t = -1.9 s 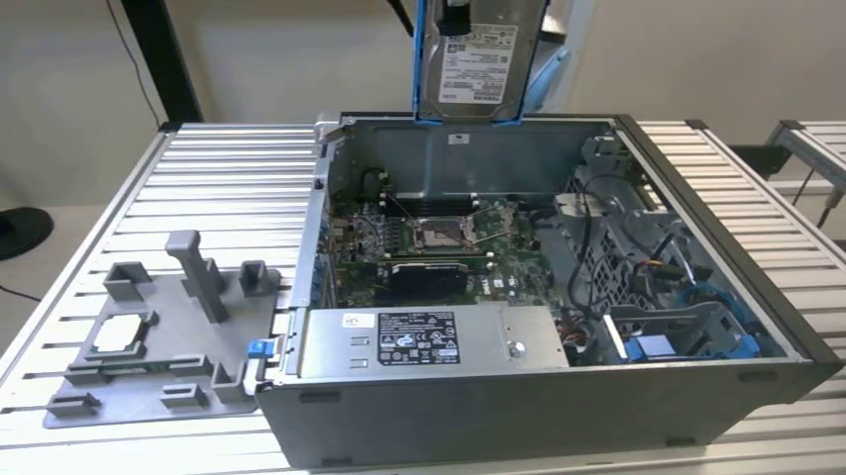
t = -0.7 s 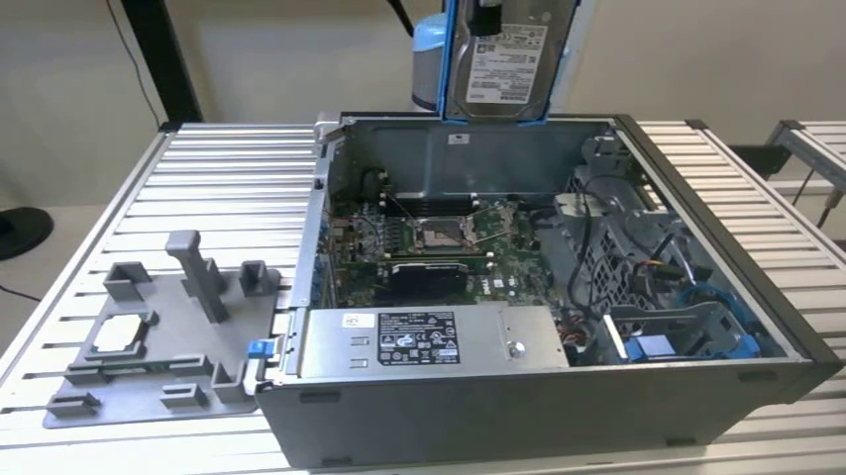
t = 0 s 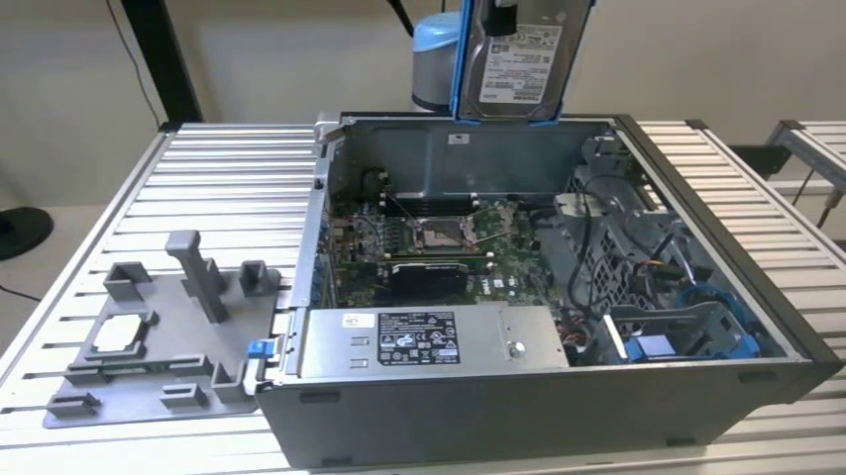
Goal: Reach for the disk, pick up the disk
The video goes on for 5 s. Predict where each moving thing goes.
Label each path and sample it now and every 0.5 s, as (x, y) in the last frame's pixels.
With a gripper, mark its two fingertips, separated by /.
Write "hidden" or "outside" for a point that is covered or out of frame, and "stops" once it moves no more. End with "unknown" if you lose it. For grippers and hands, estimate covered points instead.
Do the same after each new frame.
hard disk in blue caddy: (520, 50) (529, 50) (539, 50) (549, 50) (558, 50) (568, 50) (577, 50) (586, 50) (595, 50) (605, 50) (614, 51)
robot gripper: (500, 34)/(497, 24) (510, 34)/(507, 24) (521, 34)/(517, 24) (531, 34)/(526, 24) (541, 34)/(536, 24) (551, 34)/(545, 24) (561, 34)/(555, 24) (570, 34)/(564, 24) (580, 34)/(574, 24) (591, 34)/(583, 24) (599, 34)/(591, 24)

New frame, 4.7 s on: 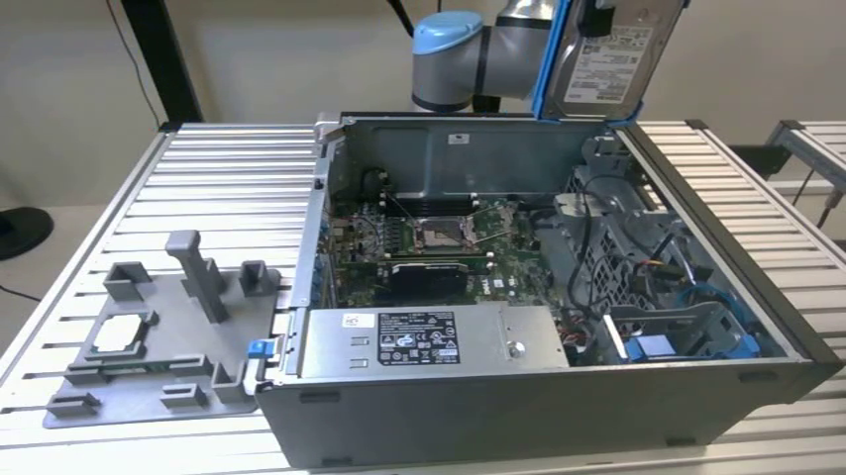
hard disk in blue caddy: (609, 50) (617, 51) (622, 52) (623, 52) (624, 53) (626, 53) (628, 55) (630, 57) (633, 59) (636, 61) (639, 64)
robot gripper: (595, 34)/(587, 24) (602, 34)/(594, 24) (607, 35)/(599, 24) (609, 36)/(600, 25) (610, 36)/(601, 26) (611, 37)/(602, 27) (612, 38)/(603, 28) (614, 40)/(605, 29) (617, 42)/(608, 31) (620, 45)/(610, 34) (622, 47)/(613, 36)

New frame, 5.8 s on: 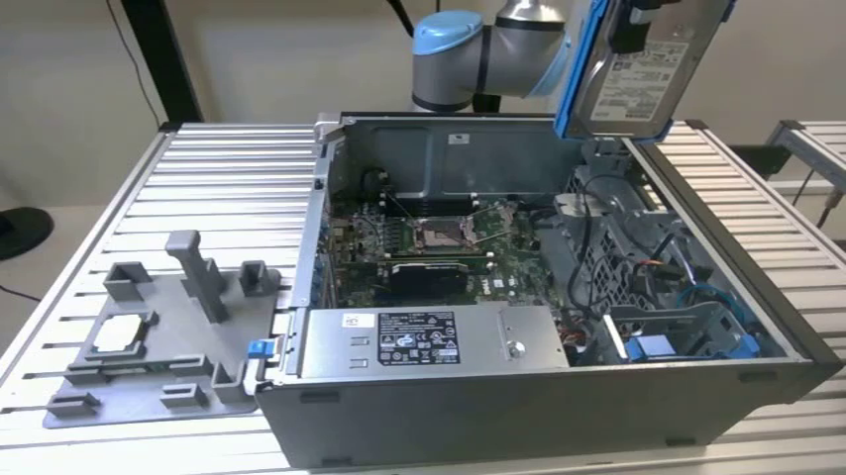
hard disk in blue caddy: (644, 67) (647, 70) (651, 72) (655, 76) (658, 78) (666, 83) (673, 87) (679, 92) (685, 96) (692, 100) (699, 104)
robot gripper: (627, 51)/(617, 40) (630, 54)/(620, 42) (634, 57)/(623, 45) (638, 60)/(627, 48) (641, 62)/(631, 50) (647, 68)/(635, 55) (653, 73)/(641, 60) (660, 79)/(647, 65) (666, 84)/(653, 69) (673, 89)/(659, 74) (679, 93)/(665, 79)

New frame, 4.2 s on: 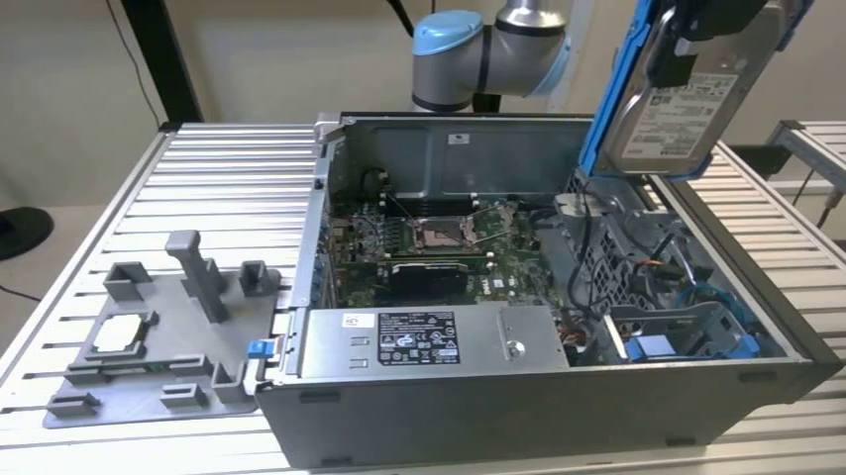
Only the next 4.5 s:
hard disk in blue caddy: (687, 98) (695, 102) (702, 106) (709, 111) (716, 116) (723, 119) (741, 127) (759, 136) (773, 149) (785, 163)
robot gripper: (669, 86)/(656, 71) (675, 91)/(662, 76) (682, 95)/(668, 81) (690, 102)/(675, 86) (698, 107)/(682, 91) (706, 111)/(690, 96) (726, 120)/(709, 104) (751, 132)/(731, 113) (770, 148)/(748, 128) (787, 165)/(764, 144)

